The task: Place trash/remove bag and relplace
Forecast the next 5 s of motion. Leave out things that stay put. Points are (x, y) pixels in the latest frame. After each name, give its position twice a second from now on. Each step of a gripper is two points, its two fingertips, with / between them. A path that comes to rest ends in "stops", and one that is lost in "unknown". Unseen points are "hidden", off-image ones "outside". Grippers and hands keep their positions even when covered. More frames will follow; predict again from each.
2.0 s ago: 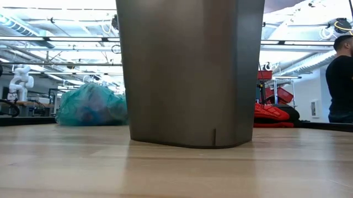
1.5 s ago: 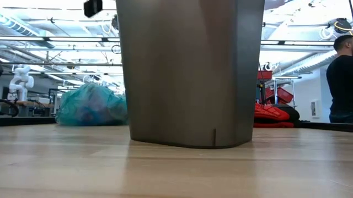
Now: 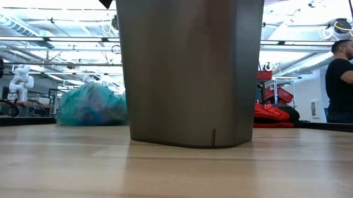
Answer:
white trash bag with blue drawstring: (270, 2) (273, 3) (276, 4) (279, 5) (279, 5) (279, 6) (278, 5) (276, 4) (274, 3) (270, 2) (267, 4)

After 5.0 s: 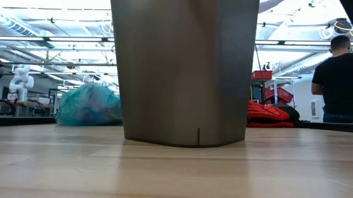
white trash bag with blue drawstring: (267, 4) (267, 5) (267, 6) (240, 4) (193, 3) (190, 3) (185, 3) (181, 3) (178, 3) (180, 4) (184, 4)
robot's left gripper: outside outside outside (123, 4)/(123, 4) (112, 8)/(112, 8) (111, 7)/(111, 7) (114, 13)/(114, 13) (115, 13)/(115, 13) (114, 14)/(114, 14) (115, 20)/(115, 20) (117, 17)/(117, 17)
robot's right gripper: outside (177, 6)/(177, 6) (175, 12)/(175, 12) (168, 6)/(168, 6) (173, 7)/(173, 7) (171, 22)/(171, 22) (173, 14)/(173, 14) (168, 22)/(168, 22) (167, 49)/(167, 49) (169, 61)/(169, 61) (176, 35)/(176, 36)

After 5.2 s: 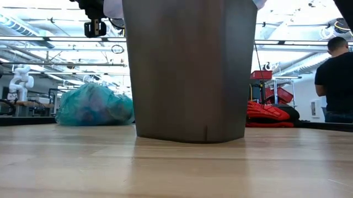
dark gray trash bin: (190, 65) (190, 65) (190, 65) (189, 65) (186, 65) (185, 65) (184, 66) (184, 66) (184, 66) (183, 66) (177, 63)
white trash bag with blue drawstring: (184, 4) (184, 4) (185, 4) (185, 5) (185, 9) (183, 8) (182, 7) (180, 7) (179, 8) (179, 8) (176, 7)
robot's left gripper: (117, 16)/(117, 16) (117, 16)/(117, 16) (117, 17)/(117, 17) (126, 22)/(126, 22) (121, 44)/(121, 44) (115, 36)/(116, 33) (119, 29)/(120, 9) outside outside (169, 10)/(169, 9) (172, 24)/(172, 24)
robot's right gripper: (178, 16)/(179, 20) outside/(201, 3) (210, 29)/(213, 33) (205, 36)/(205, 37) (205, 46)/(205, 46) (207, 46)/(208, 48) (203, 34)/(211, 43) (208, 10)/(215, 21) outside outside/(219, 0) outside

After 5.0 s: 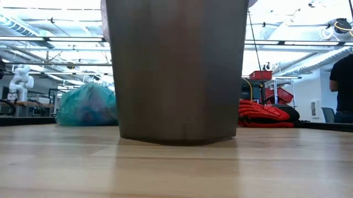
dark gray trash bin: (177, 63) (169, 63) (161, 63) (158, 63) (158, 63) (160, 63) (161, 63) (165, 63) (169, 63) stops
white trash bag with blue drawstring: (176, 7) (175, 7) (174, 7) (174, 7) (174, 7) (177, 8) (179, 8) (181, 8) (184, 9) stops
robot's left gripper: (172, 24)/(172, 24) (176, 29)/(176, 29) (180, 7)/(180, 4) outside outside outside outside outside outside outside outside
robot's right gripper: outside outside outside outside (176, 19)/(176, 20) (176, 36)/(176, 36) (181, 24)/(182, 26) (176, 41)/(180, 48) (178, 49)/(179, 49) (180, 51)/(180, 51) (181, 51)/(182, 51)

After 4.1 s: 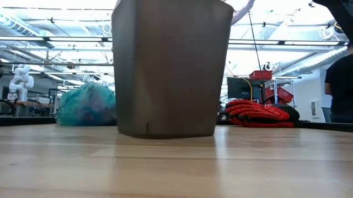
dark gray trash bin: (169, 63) (170, 62) (171, 62) (172, 61) (174, 59) (175, 59) (176, 59) (175, 60) stops
white trash bag with blue drawstring: (185, 9) (185, 9) (186, 9) (186, 9) (184, 9) (182, 9) (176, 10) (179, 10) (176, 10) (172, 11) (171, 11)
robot's left gripper: outside outside outside (166, 7)/(166, 7) outside outside (136, 24)/(136, 24) outside outside outside (130, 25)/(130, 25)
robot's right gripper: (179, 49)/(179, 50) (180, 50)/(181, 51) (182, 51)/(182, 52) (184, 53)/(184, 53) (186, 55)/(186, 55) (187, 56)/(187, 56) (187, 56)/(187, 56) (185, 56)/(186, 56) (183, 55)/(183, 55) stops

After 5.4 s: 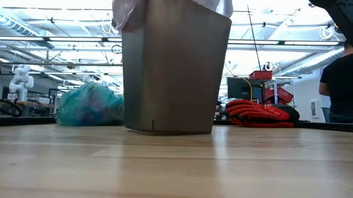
dark gray trash bin: (173, 61) (175, 61) (177, 62) (178, 62) (180, 62) (181, 62) (180, 62) (179, 62) (179, 62) (174, 61) (172, 61)
white trash bag with blue drawstring: (173, 11) (174, 12) (175, 13) (177, 14) (178, 15) (178, 15) (179, 14) (179, 15) (178, 14) (173, 14) (169, 15)
robot's left gripper: outside (132, 21)/(132, 21) (129, 49)/(129, 49) (131, 45)/(131, 45) (135, 55)/(135, 55) (134, 40)/(134, 40) (125, 24)/(125, 24) (122, 39)/(122, 39) outside (149, 1)/(149, 1) (153, 22)/(153, 22)
robot's right gripper: (183, 55)/(183, 55) (182, 54)/(182, 55) (181, 54)/(182, 54) (181, 54)/(182, 54) (180, 54)/(180, 54) (178, 53)/(178, 53) (178, 53)/(178, 53) (177, 52)/(177, 53) (177, 52)/(177, 53) (173, 49)/(174, 49) (172, 47)/(174, 50)

